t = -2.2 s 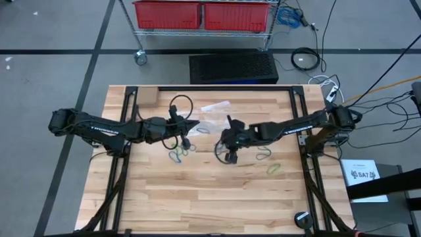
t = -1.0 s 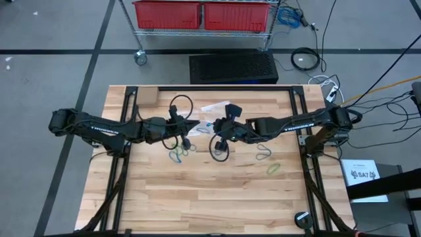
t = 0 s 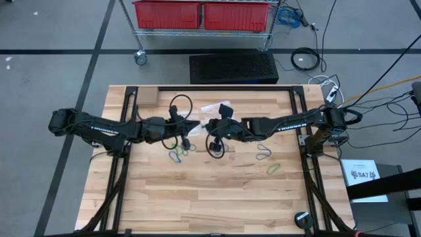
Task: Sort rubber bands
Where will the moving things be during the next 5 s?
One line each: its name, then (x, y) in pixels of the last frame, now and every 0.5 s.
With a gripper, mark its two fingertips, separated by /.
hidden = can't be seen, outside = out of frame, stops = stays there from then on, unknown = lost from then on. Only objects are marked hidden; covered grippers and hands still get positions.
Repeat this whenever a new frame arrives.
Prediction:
robot's right gripper: (206, 126)/(206, 126) (207, 128)/(207, 128) (210, 127)/(210, 127) (211, 127)/(211, 127) (209, 128)/(209, 128) (203, 125)/(203, 124) (205, 129)/(207, 123) (209, 128)/(211, 122) (227, 134)/(229, 127) (225, 148)/(228, 139) (226, 137)/(227, 136)

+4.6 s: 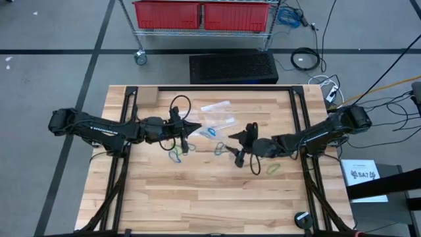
clear plastic zip bag: (210, 131) (211, 129) (213, 129) (214, 129) (215, 129) (207, 123) (199, 117) (196, 115) (196, 116) (197, 116) (198, 119)
blue rubber band: (206, 134) (208, 132) (211, 133) (213, 134) (215, 134) (206, 127) (197, 120) (193, 118) (194, 119) (194, 119) (195, 122)
blue rubber band: (211, 132) (212, 130) (214, 131) (215, 133) (214, 133) (205, 127) (195, 120) (191, 117) (192, 119) (192, 119) (194, 122)
blue rubber band: (175, 157) (175, 157) (175, 157) (175, 157) (175, 157) (175, 157) (175, 157) (175, 157) (175, 157) (178, 154) (187, 145)
robot's left gripper: (202, 125)/(202, 125) (202, 124)/(202, 124) (205, 126)/(205, 126) (208, 128)/(208, 128) (204, 123)/(204, 123) (194, 113)/(194, 113) (184, 107)/(184, 107) (182, 106)/(182, 106) (183, 108)/(183, 108) (183, 109)/(183, 109) (186, 111)/(186, 111)
robot's right gripper: (226, 145)/(229, 136) (226, 136)/(227, 136) (226, 132)/(226, 132) (225, 132)/(225, 132) (225, 135)/(228, 128) (222, 144)/(224, 134) (199, 157)/(201, 148) (179, 167)/(179, 158) (177, 162)/(178, 160) (178, 162)/(178, 162) (188, 159)/(188, 159)

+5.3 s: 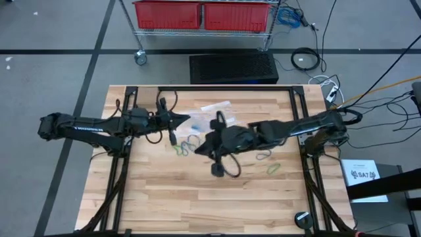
clear plastic zip bag: (199, 123) (201, 130) (201, 132) (201, 133) (201, 133) (201, 133) (202, 132) (205, 132) (206, 135) (205, 138) (204, 140)
blue rubber band: (196, 128) (198, 133) (199, 135) (199, 136) (199, 136) (200, 136) (202, 135) (205, 134) (206, 137) (205, 139) (203, 140)
blue rubber band: (195, 127) (198, 133) (198, 135) (199, 136) (199, 136) (200, 136) (202, 135) (205, 134) (206, 137) (205, 139) (203, 140)
blue rubber band: (193, 142) (201, 134) (201, 136) (205, 137) (208, 135) (209, 134) (209, 135) (210, 135) (209, 137) (207, 139) (205, 139)
robot's left gripper: (190, 117)/(190, 117) (191, 125)/(191, 125) (191, 128)/(191, 128) (191, 129)/(191, 129) (191, 129)/(191, 129) (191, 128)/(191, 128) (191, 124)/(191, 124) (196, 125)/(196, 125) (195, 131)/(195, 131) (195, 135)/(195, 135) (195, 136)/(195, 136)
robot's right gripper: (196, 149)/(196, 149) (202, 139)/(202, 139) (204, 139)/(204, 139) (209, 138)/(209, 138) (210, 140)/(210, 140) (209, 141)/(209, 141) (208, 142)/(208, 142) (206, 142)/(206, 142) (207, 142)/(207, 142) (211, 140)/(211, 140) (206, 141)/(206, 141)

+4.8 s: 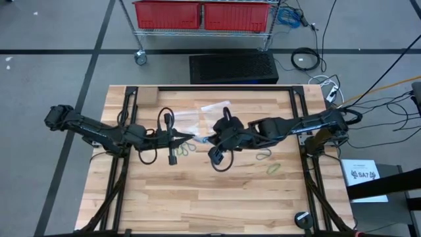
clear plastic zip bag: (205, 140) (204, 141) (205, 142) (206, 144) (208, 146) (212, 149) (211, 154) (210, 160) stops
blue rubber band: (203, 140) (203, 140) (204, 142) (206, 144) (208, 147) (212, 150) (209, 155) (205, 160) stops
blue rubber band: (203, 140) (203, 140) (204, 142) (206, 144) (209, 147) (212, 150) (210, 155) (206, 160) stops
blue rubber band: (206, 140) (203, 138) (206, 141) (208, 144) (212, 148) (215, 150) (213, 155) (211, 160) stops
robot's left gripper: (195, 136)/(195, 136) (195, 135)/(195, 135) (199, 137)/(199, 137) (199, 137)/(199, 137) (200, 139)/(200, 139) (205, 142)/(205, 142) (204, 143)/(204, 143) (201, 156)/(201, 156) stops
robot's right gripper: (209, 139)/(209, 139) (202, 139)/(203, 137) (201, 149)/(204, 141) (209, 150)/(211, 142) (213, 157)/(216, 146) (229, 153)/(231, 143) (237, 165)/(237, 165) (231, 171)/(231, 171) (225, 173)/(226, 171) (220, 179)/(223, 171) (223, 168)/(223, 168)

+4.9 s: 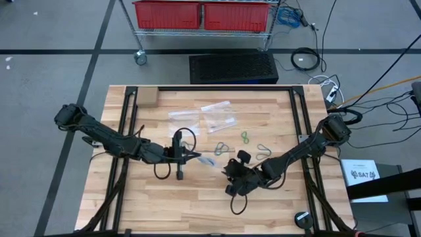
blue rubber band: (206, 161) (209, 163) (214, 167) (214, 166) (214, 166) (214, 165) (214, 165) hidden hidden hidden hidden
blue rubber band: (207, 161) (210, 163) (214, 167) (214, 166) (214, 166) (214, 165) (214, 165) hidden hidden hidden hidden
blue rubber band: (210, 162) (213, 164) (218, 167) (217, 167) (217, 166) (216, 165) (216, 165) hidden hidden hidden hidden
robot's left gripper: (201, 155)/(201, 155) (199, 158)/(199, 158) (198, 157)/(198, 159) (191, 141)/(191, 151) (209, 152)/(209, 161) (220, 153)/(219, 162) (224, 155)/(222, 164) (224, 157)/(224, 159) (223, 158)/(222, 159) (219, 160)/(219, 160) (220, 160)/(220, 161)
robot's right gripper: (222, 170)/(223, 169) (230, 168)/(230, 168) (230, 168)/(230, 168) (232, 169)/(232, 169) (226, 161)/(226, 161) (225, 161)/(225, 161) (225, 161)/(225, 161) (224, 160)/(224, 160) (224, 160)/(224, 160) (225, 161)/(225, 161) (223, 164)/(224, 160)

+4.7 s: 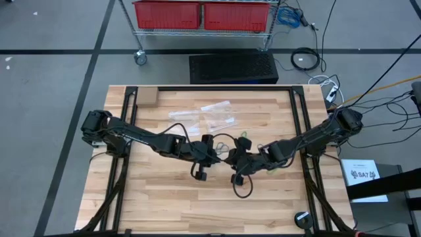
robot's right gripper: (225, 162)/(225, 161) (222, 164)/(223, 160) (222, 160)/(222, 160) (225, 161)/(225, 161) (221, 166)/(222, 162) (221, 162)/(221, 161) (223, 160)/(223, 160) (227, 165)/(227, 165) (231, 169)/(231, 169) (222, 167)/(222, 164) (219, 164)/(220, 159)

